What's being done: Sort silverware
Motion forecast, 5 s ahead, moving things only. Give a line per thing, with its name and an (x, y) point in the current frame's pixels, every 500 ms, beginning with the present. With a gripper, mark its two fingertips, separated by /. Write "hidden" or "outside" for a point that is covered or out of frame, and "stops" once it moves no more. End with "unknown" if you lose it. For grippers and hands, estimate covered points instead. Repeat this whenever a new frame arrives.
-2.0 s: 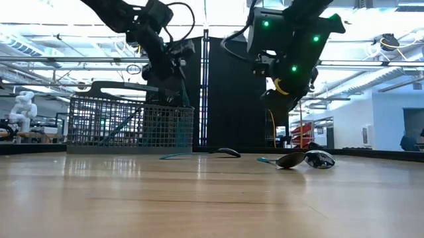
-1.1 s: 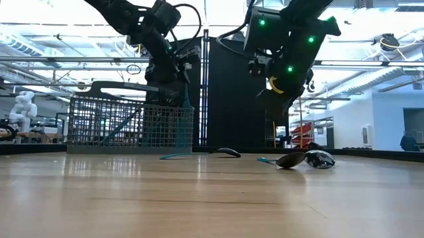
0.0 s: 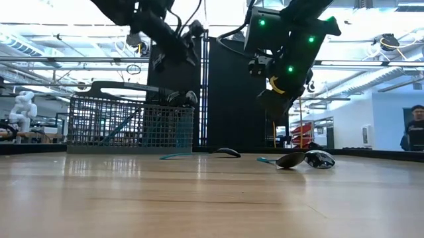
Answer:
shiny teal-handled spoon: (316, 159) (316, 159) (316, 159) (316, 159) (316, 159) (312, 151) (295, 113) (277, 75) (264, 50) (258, 45) (253, 41)
robot's left gripper: (198, 62)/(194, 65) (219, 23)/(217, 29) (215, 1)/outside (210, 6)/(208, 3) (209, 0)/outside (206, 12)/(203, 9) (198, 20)/(194, 19) (228, 39)/(226, 44) (241, 28)/(240, 38) stops
robot's right gripper: (273, 120)/(277, 114) (275, 123)/(279, 119) (316, 132)/(323, 129) (313, 155)/(324, 154) (303, 146)/(315, 146) (306, 166)/(318, 165) (338, 142)/(339, 142) (271, 75)/(271, 75) (254, 51)/(254, 51) (250, 46)/(250, 46) (248, 46)/(248, 46)

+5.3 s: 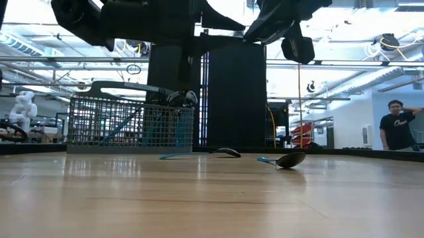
shiny teal-handled spoon: (249, 38) (250, 37) (248, 37) (242, 38) (235, 41) (233, 42) (238, 41) (220, 30) (201, 42) (195, 62) (195, 73)
robot's left gripper: (242, 29)/(241, 39) (248, 30)/(246, 40) (247, 34)/(245, 44) (247, 33)/(245, 43) (243, 38)/(241, 47) (242, 38)/(241, 45) (239, 43)/(239, 43) (232, 39)/(232, 39) (202, 48)/(202, 48) (202, 64)/(202, 64) (198, 78)/(198, 78)
robot's right gripper: (245, 40)/(245, 40) (245, 40)/(245, 40) (244, 38)/(244, 38) (234, 41)/(234, 41) (232, 46)/(232, 46) (231, 45)/(231, 45) (232, 36)/(234, 42) (273, 23)/(277, 30) (278, 47)/(283, 51) (278, 60)/(283, 63) (278, 59)/(283, 61)

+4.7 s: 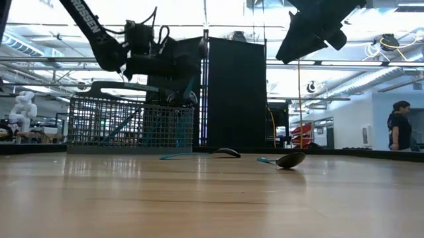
shiny teal-handled spoon: (195, 69) (194, 75) (193, 80) (182, 120) stops
teal-handled spoon: (283, 161) (283, 161) (283, 161) (283, 161) (283, 161) (283, 161) (283, 161) (284, 161) (286, 160) (281, 160) (273, 141)
robot's left gripper: (201, 71)/(201, 71) (199, 78)/(199, 78) (198, 80)/(198, 79) (196, 79)/(199, 78) (191, 46)/(193, 44) (187, 39)/(186, 37) (218, 96)/(216, 96) (263, 133)/(257, 137) (282, 163)/(275, 166) (268, 170)/(263, 172) (259, 160)/(259, 160)
robot's right gripper: (278, 59)/(283, 62) (278, 59)/(283, 61) (278, 59)/(283, 61) (279, 59)/(283, 61) (280, 56)/(285, 59) (280, 60)/(285, 62) (280, 62)/(285, 65) (288, 68)/(291, 70) (303, 67)/(305, 70) (302, 65)/(305, 68) (299, 56)/(303, 61)

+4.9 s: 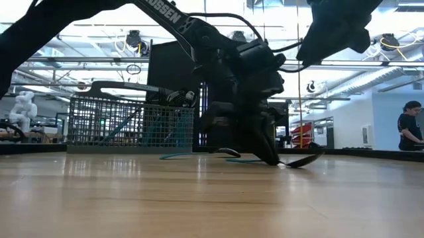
teal-handled spoon: (278, 160) (256, 67) (215, 38) (191, 62) (193, 75) (192, 90) (182, 120) (182, 120) (182, 120) hidden (182, 120)
teal-handled spoon: (201, 154) (201, 154) (201, 154) (201, 154) (201, 154) (201, 154) (201, 154) (201, 154) (201, 154) (199, 154) (210, 125)
robot's left gripper: (265, 167)/(264, 167) (252, 74)/(252, 74) (221, 35)/(221, 35) (194, 60)/(194, 60) (197, 76)/(197, 76) (198, 76)/(199, 75) (195, 64)/(196, 62) (203, 87)/(204, 86) (208, 139)/(209, 139) (208, 157)/(209, 157) (215, 142)/(216, 142)
robot's right gripper: (299, 60)/(303, 65) (298, 40)/(301, 44) (303, 30)/(306, 35) (302, 25)/(304, 29) (295, 23)/(298, 27) stops

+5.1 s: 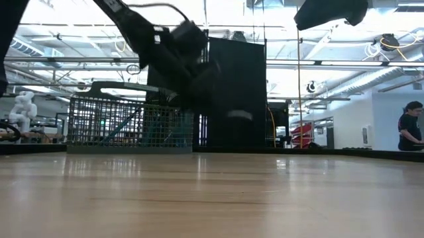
teal-handled spoon: (213, 118) (199, 48) (197, 62) (198, 71) (198, 77) (198, 83) (195, 83) (188, 118) stops
robot's left gripper: (221, 124)/(221, 124) (209, 42)/(209, 42) (199, 58)/(199, 58) (202, 68)/(202, 68) (200, 70)/(202, 68) (202, 75)/(203, 73) (196, 75)/(197, 75) (182, 91)/(184, 90) (172, 45)/(173, 43) (152, 37)/(151, 32) (148, 25)/(145, 19)
robot's right gripper: (295, 22)/(297, 27) (295, 31)/(297, 35) (286, 37)/(289, 40) (286, 38)/(289, 41) (286, 38)/(289, 41) (286, 38)/(289, 41) (286, 38)/(289, 41) (282, 33)/(285, 36) (281, 33)/(284, 36) (274, 51)/(277, 55) (240, 14)/(240, 15)

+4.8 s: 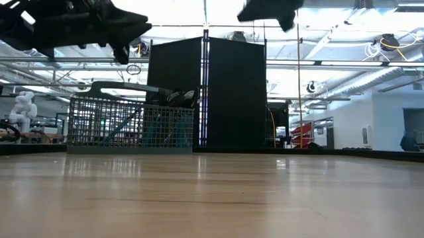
robot's left gripper: (150, 25)/(148, 20) (134, 21)/(130, 16) (118, 43)/(116, 38) (118, 62)/(119, 59) (118, 76)/(118, 73) stops
robot's right gripper: (238, 22)/(239, 22) (266, 28)/(266, 29) (304, 65)/(304, 66) (310, 90)/(310, 90) (313, 99)/(313, 99) (313, 99)/(313, 99) (324, 113)/(324, 113) (324, 86)/(324, 87) (325, 76)/(325, 76) stops

